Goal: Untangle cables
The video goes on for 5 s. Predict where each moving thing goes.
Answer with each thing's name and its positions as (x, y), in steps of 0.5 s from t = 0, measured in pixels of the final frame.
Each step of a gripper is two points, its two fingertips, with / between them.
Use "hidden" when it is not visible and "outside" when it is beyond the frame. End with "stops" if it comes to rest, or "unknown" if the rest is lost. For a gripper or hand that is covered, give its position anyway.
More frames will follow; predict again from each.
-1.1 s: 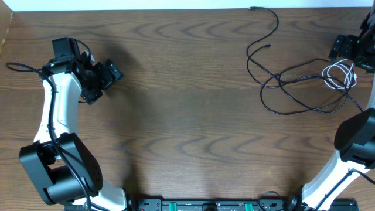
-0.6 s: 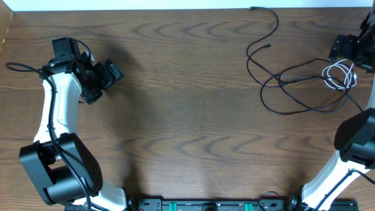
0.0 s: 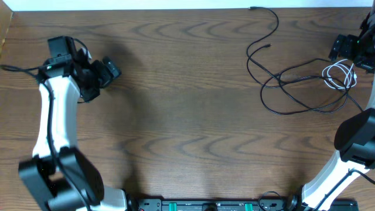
robot's left gripper: (99, 87)/(120, 70) (86, 77)/(110, 60) (102, 95)/(124, 82) (120, 120)/(142, 113) (119, 134)/(141, 126) (113, 128)/(138, 122) (107, 119)/(136, 118) stops

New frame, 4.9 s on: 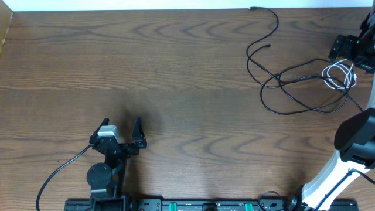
robot's right gripper: (335, 58)/(367, 70) (316, 50)/(350, 58) (256, 53)/(296, 46) (278, 55)/(323, 49) (307, 101)/(356, 97) (308, 141)/(352, 135) (307, 152)/(347, 146) (282, 115)/(320, 108) (267, 121)/(299, 116) (270, 120)/(303, 116) (270, 121)/(303, 116)

